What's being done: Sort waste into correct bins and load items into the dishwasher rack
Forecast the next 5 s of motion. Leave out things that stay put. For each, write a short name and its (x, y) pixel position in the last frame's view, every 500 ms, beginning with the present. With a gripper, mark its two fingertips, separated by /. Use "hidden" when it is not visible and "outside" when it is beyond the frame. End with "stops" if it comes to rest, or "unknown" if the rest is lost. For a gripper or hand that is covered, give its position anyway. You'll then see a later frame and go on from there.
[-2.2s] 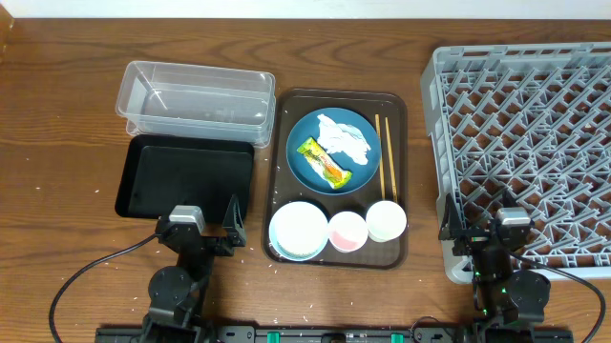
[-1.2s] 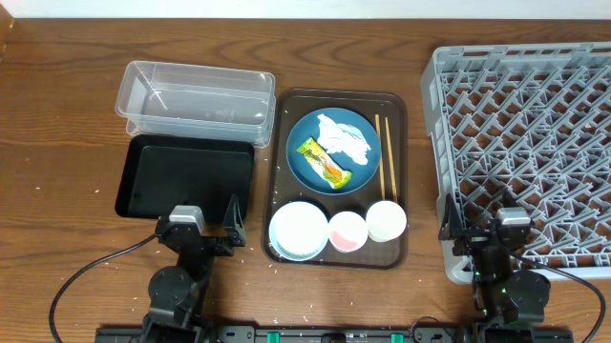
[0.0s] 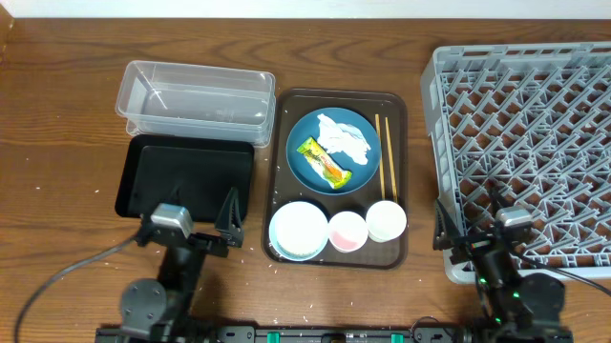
pink cup: (347, 232) (347, 232) (347, 232) (347, 232) (347, 232) (348, 215) (354, 144) (348, 145) (347, 149) (438, 153) (504, 181)
robot's left gripper: (182, 181)/(233, 188) (233, 149)/(278, 158) (304, 206)/(338, 218) (319, 214)/(336, 221) (331, 219)/(332, 219) (322, 214)/(323, 214) (321, 135)/(321, 135) (318, 141)/(318, 141) stops
robot's right gripper: (437, 201)/(487, 191) (443, 175)/(493, 175) (438, 159)/(485, 163) (436, 166)/(482, 170) (436, 167)/(482, 171) (436, 167)/(481, 171) (406, 163)/(428, 138) (365, 184)/(370, 131) (352, 175)/(354, 145) (441, 142)/(460, 135) (510, 188)/(535, 206)

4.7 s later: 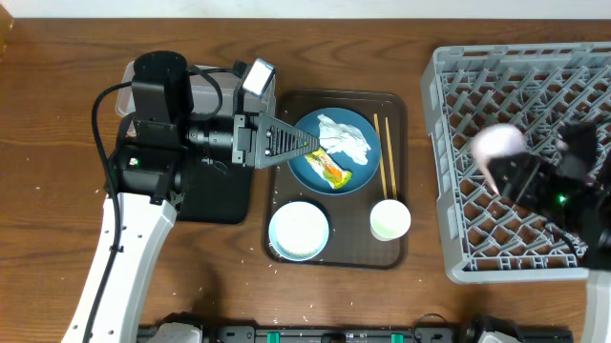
pink cup: (500, 155) (507, 198) (508, 213) stops
pale green cup: (390, 220) (390, 220) (390, 220) (390, 220) (386, 214) (367, 186) (348, 158) (343, 148) (374, 133) (574, 168) (574, 206)
robot's left gripper: (316, 141)/(318, 143) (316, 141)/(318, 143) (330, 145)/(335, 149) (332, 192)/(359, 202) (361, 207)/(381, 220) (359, 193)/(360, 193) (323, 144)/(323, 144) (331, 156)/(331, 156) (326, 148)/(334, 149) (307, 150)/(326, 148) (306, 151)/(325, 149)
robot's right gripper: (496, 169)/(520, 182) (502, 198)/(526, 216) (495, 187)/(535, 215) (506, 167)/(544, 193) (496, 167)/(534, 193) (466, 166)/(500, 177) (386, 161)/(403, 126) (347, 175)/(352, 142) (393, 149)/(407, 130) (589, 174)/outside (576, 191)/(596, 221)

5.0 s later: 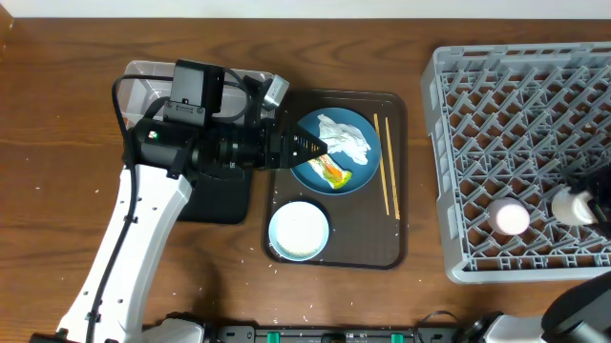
pale green cup: (574, 206) (561, 215) stops
light blue bowl: (299, 231) (299, 231) (299, 231) (299, 231) (299, 231) (299, 231) (299, 230) (298, 225) (272, 203) (230, 170) (219, 157)
white rice: (300, 230) (300, 230) (300, 230) (300, 230) (300, 230) (300, 230) hidden hidden hidden (223, 179) (202, 183)
robot's left gripper: (306, 151)/(325, 149) (306, 152)/(325, 150) (276, 173)/(305, 173) (275, 182)/(305, 189) (303, 160)/(330, 167) (296, 188)/(322, 194) (323, 229)/(342, 234) (329, 235)/(332, 236) (304, 202)/(305, 202) (232, 145)/(233, 145) (213, 139)/(212, 138)
robot's right gripper: (576, 191)/(596, 221) (575, 159)/(600, 198) (509, 148)/(546, 167) (479, 154)/(518, 164) (478, 156)/(518, 165) stops

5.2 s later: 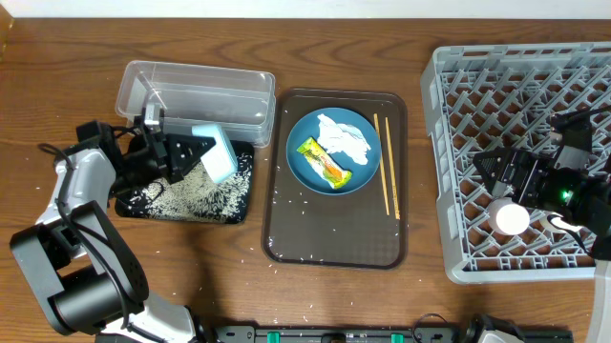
light blue bowl: (216, 152) (217, 156) (218, 160) (232, 168) (269, 194) (301, 217) (302, 227) stops
robot's left gripper: (215, 143)/(215, 142) (216, 147)/(216, 147) (218, 155)/(218, 155) (223, 158)/(223, 158) (283, 194)/(283, 194) (324, 220)/(330, 222) (328, 169)/(357, 180) (307, 145)/(331, 155) (318, 130)/(345, 142) (336, 132)/(337, 133) (312, 108)/(341, 119)

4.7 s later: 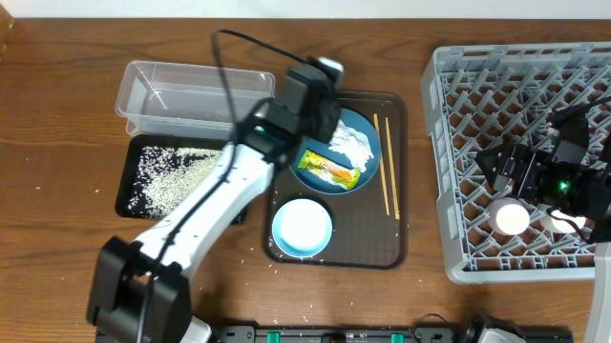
crumpled white napkin: (347, 143) (347, 143) (346, 143) (296, 132) (246, 120) (216, 114) stops
robot's left gripper: (324, 102)/(325, 102) (322, 128)/(349, 140) (335, 140)/(336, 140) (258, 87)/(259, 87) (231, 100)/(267, 103) (307, 157)/(339, 170) (316, 166)/(347, 165) (325, 155)/(335, 156) (327, 146)/(335, 148) (321, 155)/(341, 142) (328, 156)/(330, 154)

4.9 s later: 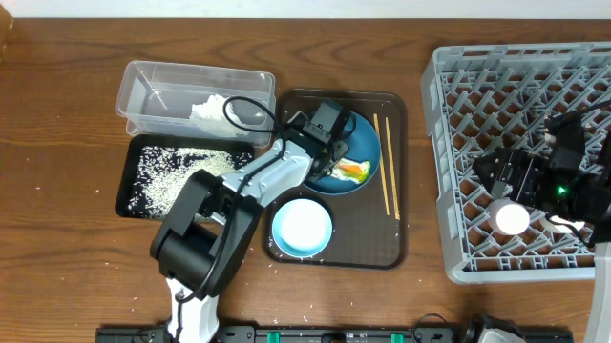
yellow-green snack wrapper: (340, 168) (321, 148) (303, 129) (250, 111) hidden (220, 112) stops
robot's left gripper: (324, 158)/(334, 149) (319, 158)/(320, 158) (292, 99)/(293, 99) (218, 64)/(224, 60) (216, 76)/(242, 64) (221, 136)/(263, 137) (211, 144)/(259, 146) (179, 153)/(235, 153) (171, 198)/(223, 198) (189, 200)/(236, 201) (190, 196)/(236, 197)

